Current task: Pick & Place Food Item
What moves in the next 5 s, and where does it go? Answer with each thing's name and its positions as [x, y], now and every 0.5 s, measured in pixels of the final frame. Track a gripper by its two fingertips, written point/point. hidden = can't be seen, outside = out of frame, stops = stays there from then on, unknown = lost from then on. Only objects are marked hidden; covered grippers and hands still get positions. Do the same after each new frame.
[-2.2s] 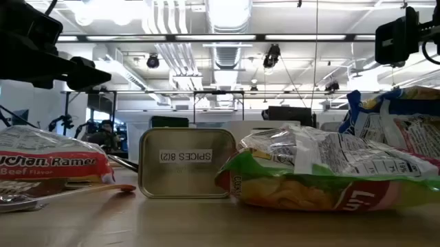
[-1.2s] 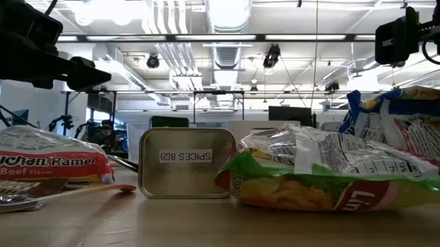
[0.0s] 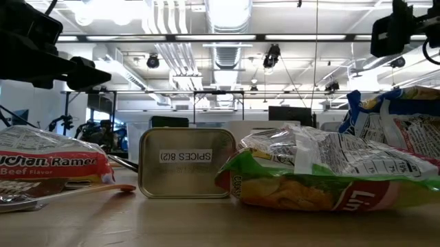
robot's left gripper: [109, 78]/[75, 70] [109, 78]/[75, 70] [109, 67]/[77, 83] [94, 41]/[36, 25] [106, 46]/[71, 6] [106, 44]/[72, 4] [112, 52]/[89, 12] stops
robot's right gripper: outside/[396, 4] outside/[385, 6] outside/[374, 3] outside/[346, 29] [357, 38]/[323, 69] [363, 55]/[330, 79] [363, 24]/[333, 54] [373, 53]/[355, 71] [363, 84]/[348, 94] [385, 83]/[351, 101] [431, 105]/[375, 114]

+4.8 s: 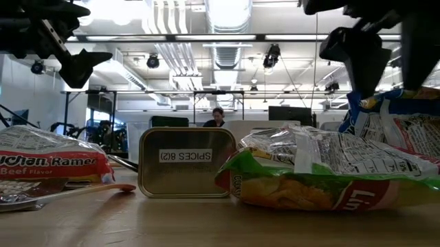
blue snack bag: [399, 125] [399, 125] [395, 125] [381, 89] [303, 41] [255, 43] [252, 88] [250, 116] [249, 127] [248, 129] [246, 131]
robot's right gripper: [413, 90]/[366, 105] [423, 137]/[374, 132] [394, 123]/[391, 123] [369, 79]/[369, 79] [293, 29]/[293, 29] [248, 26]/[247, 26] [247, 89]/[247, 89] [249, 111]/[249, 112] [249, 126]/[248, 126] [245, 123]/[245, 123] [245, 123]/[245, 124]

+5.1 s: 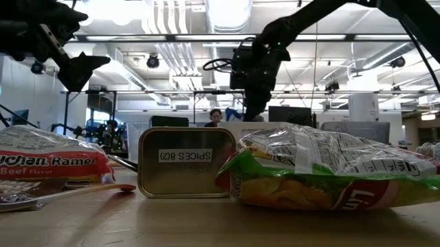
robot's right gripper: [245, 122]/[244, 124] [248, 124]/[249, 124] [247, 124]/[248, 122] [250, 124]/[252, 121] [250, 114]/[253, 113] [260, 100]/[259, 100] [258, 113]/[258, 113] [256, 129]/[256, 129] [254, 133]/[254, 133] [244, 125]/[244, 125] [246, 125]/[246, 125]

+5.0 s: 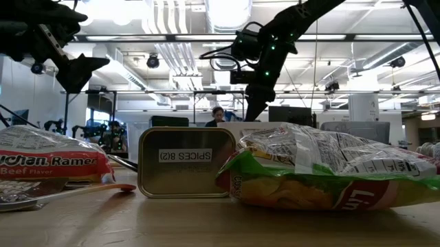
robot's right gripper: [246, 125]/[246, 125] [248, 130]/[248, 130] [248, 144]/[248, 144] [252, 141]/[252, 141] [252, 137]/[254, 135] [255, 129]/[258, 126] [254, 120]/[257, 117] [262, 109]/[264, 108] [275, 81]/[276, 87] [284, 72]/[291, 79] [292, 97]/[302, 103]

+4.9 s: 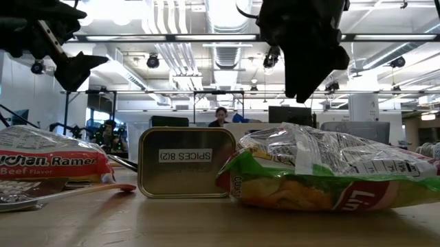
robot's left gripper: [107, 60]/[85, 17] [106, 62]/[85, 19] [105, 66]/[84, 24] [105, 70]/[85, 29] [106, 72]/[86, 31] [105, 70]/[85, 28] [105, 71]/[84, 28] [104, 71]/[83, 29] [104, 74]/[83, 33] [96, 92]/[77, 56] [84, 113]/[66, 82]
robot's right gripper: [291, 97]/[300, 102] [297, 103]/[307, 111] [291, 108]/[300, 116] [297, 123]/[305, 129] [294, 123]/[301, 129] [304, 117]/[312, 127] [315, 118]/[322, 127] [316, 121]/[325, 128] [296, 118]/[301, 126] [228, 87]/[237, 101] [245, 92]/[261, 105]

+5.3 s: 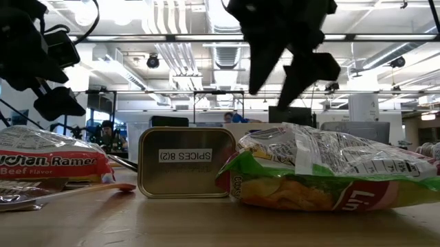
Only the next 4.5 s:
small bottle with orange and white label: hidden hidden hidden hidden hidden hidden hidden hidden [299, 146] [299, 107]
robot's right gripper: [254, 94]/[279, 109] [258, 113]/[296, 128] [264, 121]/[302, 134] [265, 131]/[305, 143] [269, 132]/[296, 141] [256, 126]/[290, 140] [273, 134]/[307, 142] [279, 154]/[300, 156] [283, 144]/[301, 147] [289, 102]/[304, 107]

